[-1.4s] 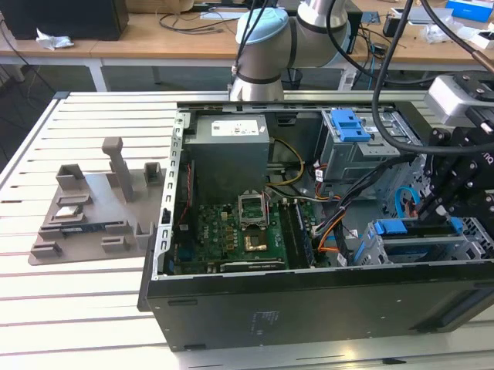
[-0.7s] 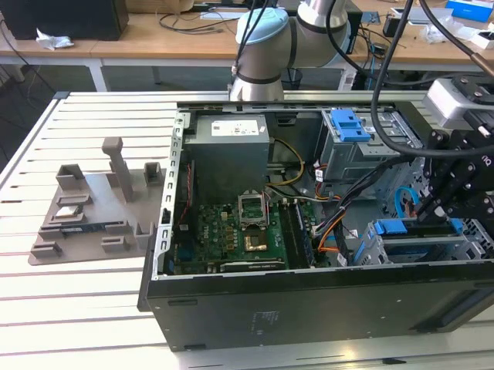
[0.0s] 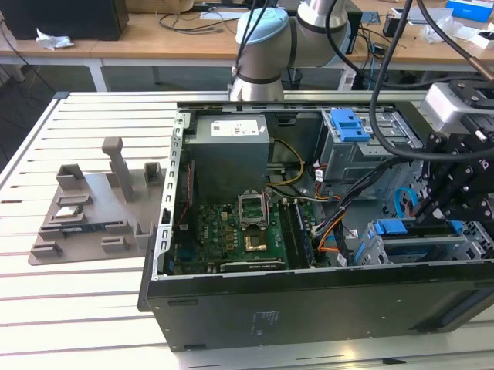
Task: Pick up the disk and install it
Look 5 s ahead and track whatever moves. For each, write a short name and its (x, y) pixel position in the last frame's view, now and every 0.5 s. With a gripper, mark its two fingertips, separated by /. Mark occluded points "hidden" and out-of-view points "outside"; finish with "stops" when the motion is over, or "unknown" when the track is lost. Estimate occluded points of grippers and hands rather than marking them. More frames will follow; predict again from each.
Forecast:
black robot gripper: (417, 219)/(421, 224) (416, 219)/(420, 224) (417, 220)/(421, 225) (423, 211)/(427, 216) (432, 196)/(437, 202) (438, 189)/(443, 196) (441, 184)/(447, 191) (443, 180)/(449, 187) (446, 176)/(451, 183) (448, 171)/(453, 178) (449, 169)/(455, 176)

